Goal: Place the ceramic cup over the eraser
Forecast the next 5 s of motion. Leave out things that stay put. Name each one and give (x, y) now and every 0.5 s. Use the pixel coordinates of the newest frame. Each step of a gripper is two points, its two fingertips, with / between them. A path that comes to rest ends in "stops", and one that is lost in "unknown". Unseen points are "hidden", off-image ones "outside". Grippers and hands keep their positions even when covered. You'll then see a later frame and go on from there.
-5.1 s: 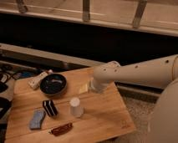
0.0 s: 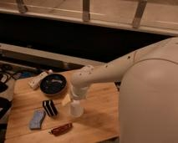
white ceramic cup: (76, 108) (75, 107) (74, 106) (73, 105) (72, 104) (71, 104) (70, 103) (69, 102) (68, 101) (67, 100) (66, 100)
robot's right gripper: (64, 106)/(84, 99) (64, 106)/(84, 100) (63, 107)/(83, 100) (62, 107)/(82, 100) (62, 108)/(82, 100) (66, 108)/(79, 103) (69, 107)/(76, 104) (69, 104)/(73, 102) (66, 99)/(70, 97) (61, 97)/(66, 94) (60, 98)/(67, 94)

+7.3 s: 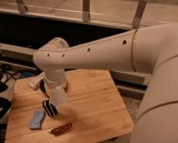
white ceramic cup: (58, 95) (53, 96) (49, 96) (49, 97) (49, 98) (46, 97) (47, 98) (48, 99) (47, 100) stops
robot's right gripper: (54, 92)/(58, 89) (49, 92)/(53, 89) (44, 93)/(48, 90) (46, 93)/(50, 90) (46, 94)/(50, 91) (43, 94)/(47, 91) (43, 95)/(47, 92) (43, 96)/(47, 93) (41, 98)/(50, 92) stops

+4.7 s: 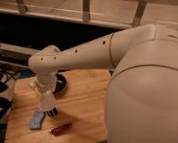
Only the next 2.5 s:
white ceramic cup: (47, 100) (47, 101) (47, 102) (48, 102) stops

